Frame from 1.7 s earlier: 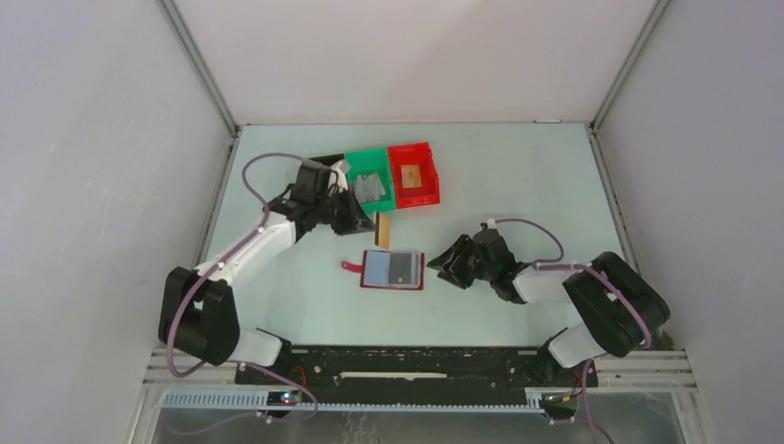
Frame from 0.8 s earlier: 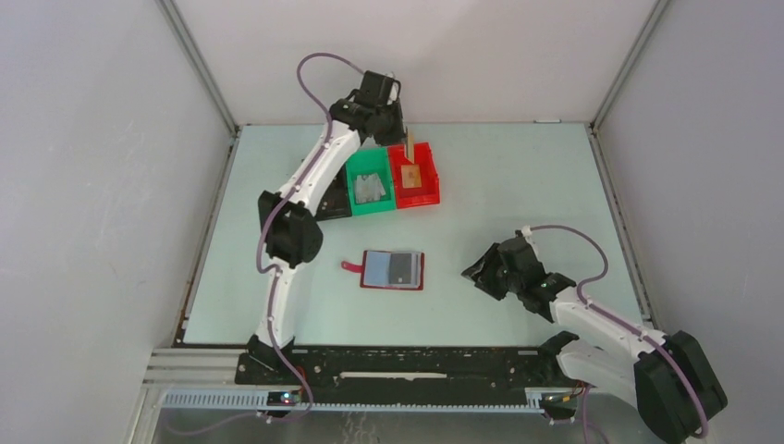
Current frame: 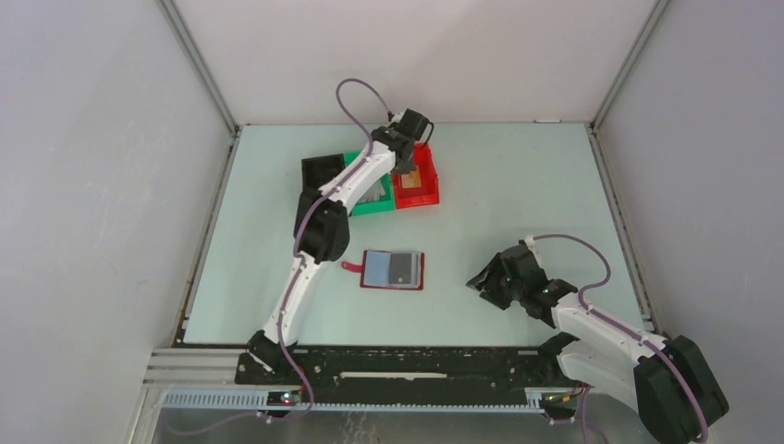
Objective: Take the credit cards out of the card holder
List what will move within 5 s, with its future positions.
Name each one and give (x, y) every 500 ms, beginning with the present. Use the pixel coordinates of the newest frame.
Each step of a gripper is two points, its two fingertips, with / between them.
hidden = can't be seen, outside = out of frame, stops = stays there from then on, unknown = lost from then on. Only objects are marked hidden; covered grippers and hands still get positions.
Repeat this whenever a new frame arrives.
robot's left gripper: (399, 172)/(399, 172) (409, 177)/(412, 177) (420, 184)/(426, 184) (377, 242)/(383, 241) (376, 258)/(381, 257) (379, 263)/(384, 262) (368, 263)/(373, 261) (374, 262)/(378, 260) stops
robot's right gripper: (470, 283)/(482, 293) (469, 284)/(481, 294) (469, 285)/(481, 295) (422, 263)/(433, 269) (403, 267)/(411, 271) (400, 271)/(408, 274) (397, 268)/(405, 272) (389, 263)/(397, 267) (398, 266)/(407, 270) stops

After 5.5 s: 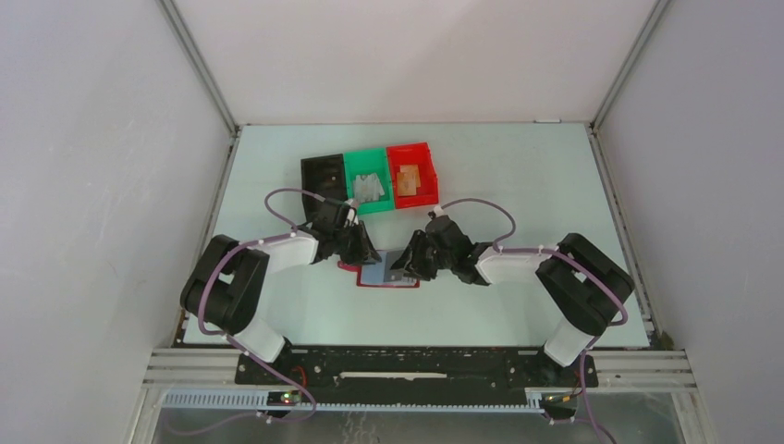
black card: (394, 267) (394, 266) (382, 267) (374, 267) (376, 267) (381, 266) (384, 267) (389, 269) stops
robot's left gripper: (376, 261)/(380, 260) (367, 265)/(373, 263) (340, 255)/(345, 253) (363, 262)/(368, 259) (366, 268)/(370, 266) (370, 267)/(375, 265) stops
robot's right gripper: (392, 268)/(400, 272) (381, 261)/(389, 265) (367, 263)/(376, 266) (381, 265)/(389, 268) (382, 266)/(389, 269) (385, 267)/(387, 268) (387, 266)/(389, 267) (392, 269)/(392, 269) (402, 271)/(402, 271) stops

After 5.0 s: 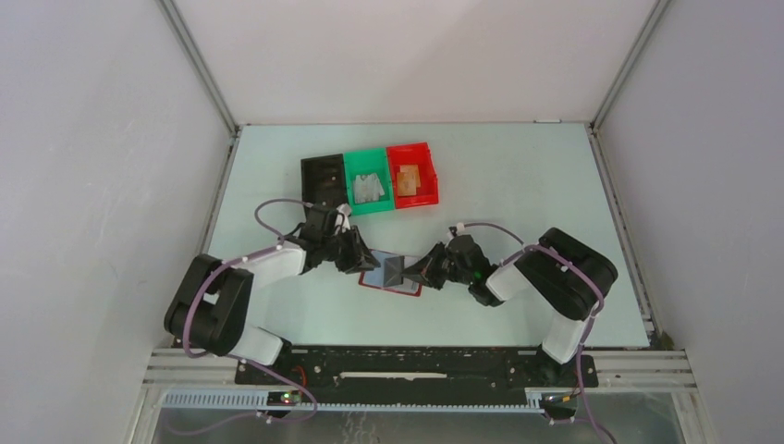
black card: (393, 271) (388, 270) (388, 270) (398, 266) (403, 259) (399, 252) (391, 245) (363, 224) (328, 191) (319, 182) (323, 186)
robot's left gripper: (374, 267)/(379, 264) (379, 273)/(383, 271) (378, 273)/(382, 271) (374, 272)/(378, 270) (360, 256)/(369, 252) (377, 261)/(389, 254) (388, 248)/(390, 247) (368, 231)/(368, 231) (313, 188)/(313, 188) (313, 177)/(313, 177) (313, 190)/(322, 189)
robot's right gripper: (402, 271)/(402, 271) (397, 269)/(397, 269) (398, 269)/(398, 269) (407, 269)/(407, 269) (418, 262)/(418, 262) (408, 250)/(408, 250) (397, 248)/(397, 248) (410, 242)/(415, 251) (438, 245)/(447, 254) (447, 251)/(457, 259) (451, 253)/(461, 261)

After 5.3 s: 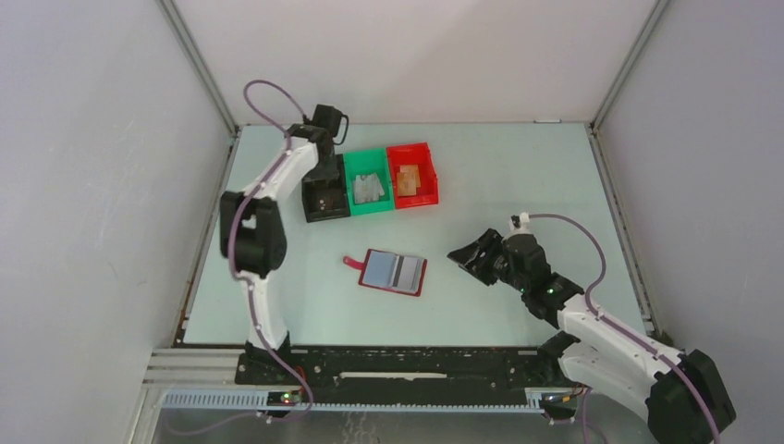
robot's left gripper: (315, 181)/(326, 180) (367, 227)/(376, 225) (397, 260)/(404, 257) (387, 271)/(395, 268) (391, 269)/(397, 267) (392, 270)/(392, 270) (389, 268)/(389, 268) (385, 270)/(385, 270) (382, 271)/(390, 267) (388, 271)/(390, 269) (381, 270)/(381, 270)
robot's right gripper: (450, 255)/(460, 263) (420, 265)/(428, 269) (408, 266)/(413, 269) (410, 269)/(414, 272) (407, 268)/(411, 271) stops

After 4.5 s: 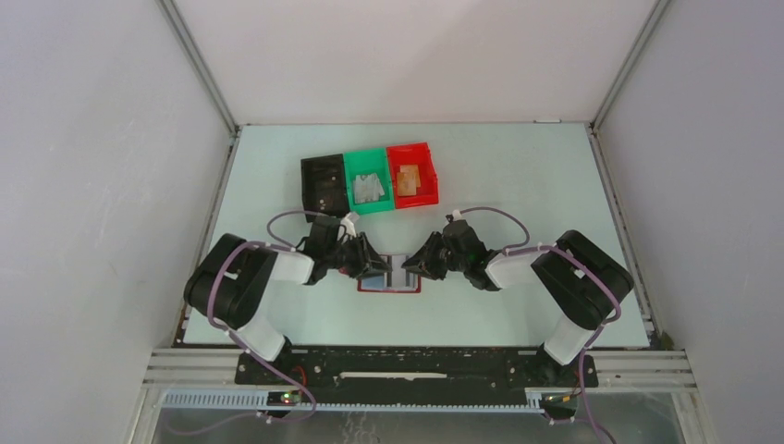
silver card with black stripe: (394, 271) (391, 271) (376, 270) (370, 238) (364, 206) (360, 180) (366, 182) (372, 185) stops
robot's left gripper: (387, 271)/(391, 268) (383, 270)/(383, 270) (366, 267)/(366, 267) (357, 259)/(357, 259) (347, 207)/(347, 207) (353, 170)/(353, 170) (358, 179)/(358, 179) (382, 180)/(388, 180) (370, 179)/(376, 178) (364, 184)/(372, 183) (363, 183)/(370, 182)
robot's right gripper: (404, 264)/(408, 267) (404, 265)/(408, 267) (405, 265)/(408, 267) (405, 264)/(408, 267) (412, 259)/(422, 267) (427, 255)/(438, 262) (438, 263)/(450, 271) (439, 263)/(451, 271) (441, 263)/(453, 271) (439, 264)/(450, 271) (416, 250)/(428, 256)

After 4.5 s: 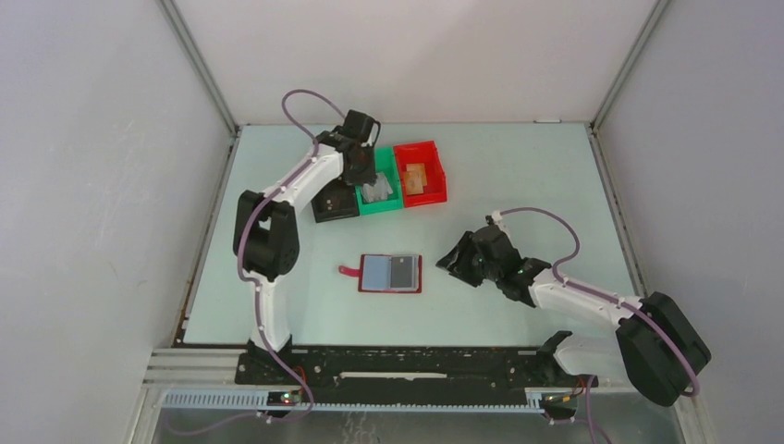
robot's left gripper: (364, 184)/(372, 184) (363, 182)/(370, 181) (328, 169)/(335, 166) (318, 186)/(325, 183) (297, 197)/(303, 193) (296, 199)/(302, 194) (296, 202)/(303, 198) (304, 202)/(310, 198) (357, 247)/(367, 244) (379, 266)/(390, 263) (380, 271)/(390, 268)
robot's right gripper: (438, 264)/(450, 271) (414, 247)/(425, 252) (372, 201)/(380, 205) (363, 175)/(363, 175) (369, 179)/(369, 179) (364, 185)/(364, 185) (371, 185)/(371, 185) (381, 175)/(382, 175) (414, 242)/(418, 242) (405, 274)/(410, 275) (408, 275)/(414, 278)

